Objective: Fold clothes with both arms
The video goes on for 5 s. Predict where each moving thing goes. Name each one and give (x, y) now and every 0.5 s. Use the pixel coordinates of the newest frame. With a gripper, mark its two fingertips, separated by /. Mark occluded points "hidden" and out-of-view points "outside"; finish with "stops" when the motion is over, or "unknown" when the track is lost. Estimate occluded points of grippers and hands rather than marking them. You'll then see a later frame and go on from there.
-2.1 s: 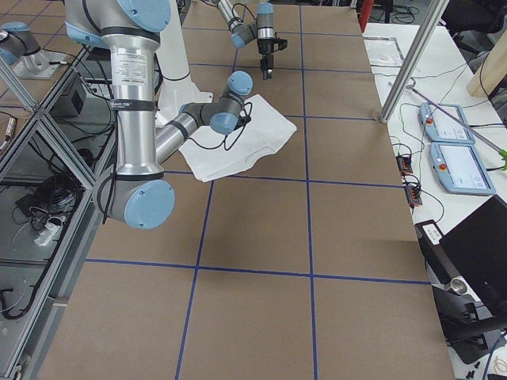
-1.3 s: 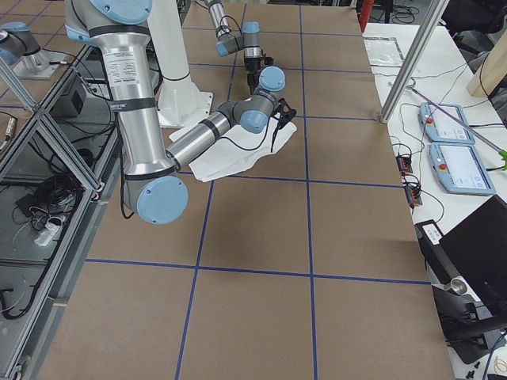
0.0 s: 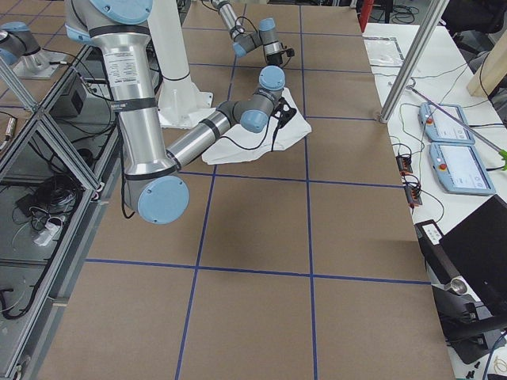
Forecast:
white cloth garment: (256, 127) (269, 123) (282, 119) (288, 117) stops
robot's left gripper: (281, 92)/(281, 92) (322, 91)/(322, 91) (333, 89)/(334, 89) (328, 80)/(331, 82) (327, 79)/(330, 80) stops
robot's right gripper: (274, 113)/(260, 127) (275, 114)/(262, 129) (266, 117)/(254, 131) (254, 117)/(240, 128) (251, 121)/(237, 131) (249, 123)/(235, 132) (246, 123)/(232, 132) (244, 125)/(230, 134) (242, 127)/(230, 135) (240, 128)/(231, 134) (237, 130)/(235, 131)

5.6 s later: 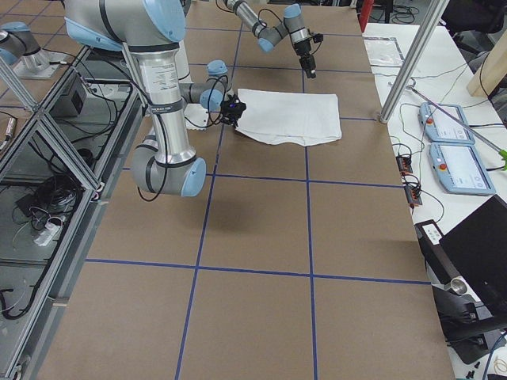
white cloth garment: (288, 117) (287, 118) (286, 118) (286, 119) (286, 118) (285, 118) (280, 116) (273, 113) (284, 115) (290, 115) (294, 115)
robot's left gripper: (309, 79)/(312, 79) (262, 82)/(265, 82) (240, 88)/(243, 90) (236, 91)/(239, 92) (234, 93)/(236, 94) (233, 93)/(233, 93) (222, 81)/(222, 81) (221, 72)/(221, 72) (259, 72)/(259, 72) (286, 72)/(286, 72) (312, 80)/(312, 81)
robot's right gripper: (236, 127)/(235, 128) (235, 127)/(234, 128) (234, 127)/(232, 127) (234, 127)/(233, 127) (234, 126)/(233, 126) (234, 125)/(233, 126) (229, 122)/(228, 123) (229, 110)/(228, 111) (272, 103)/(271, 104) (301, 104)/(300, 104) (325, 113)/(321, 116)

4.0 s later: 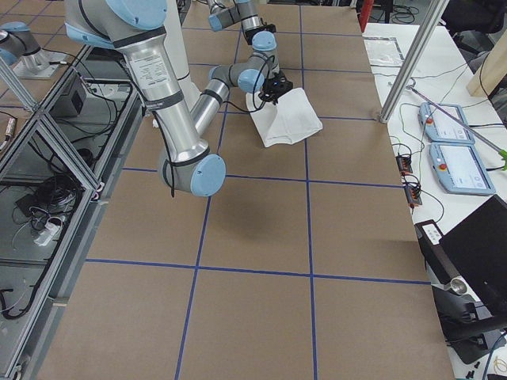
white cloth garment: (285, 116) (290, 115) (294, 115) stops
robot's left gripper: (262, 73)/(262, 72) (287, 73)/(287, 73) (313, 80)/(314, 80) (317, 73)/(319, 75) (317, 50)/(316, 53) (320, 18)/(316, 22) outside/(315, 1) outside outside outside outside
robot's right gripper: (275, 103)/(273, 104) (303, 104)/(302, 105) (326, 113)/(323, 117) (349, 121)/(338, 134) (354, 151)/(347, 169) (352, 200)/(353, 224) (343, 222)/(348, 249) (327, 216)/(331, 243) (321, 215)/(325, 241) (317, 208)/(322, 233) (313, 202)/(319, 226)

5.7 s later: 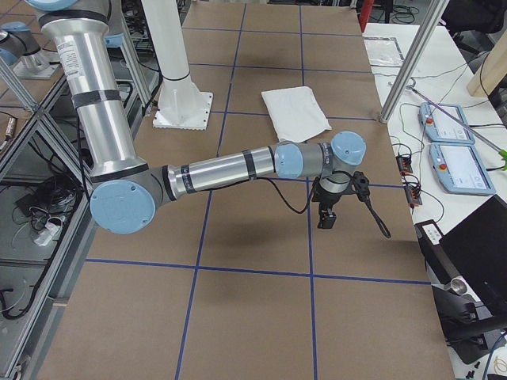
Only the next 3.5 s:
robot's right gripper: (315, 202)/(321, 226) (306, 217)/(309, 243) (301, 224)/(303, 250) (301, 221)/(303, 247) (304, 217)/(306, 243) stops

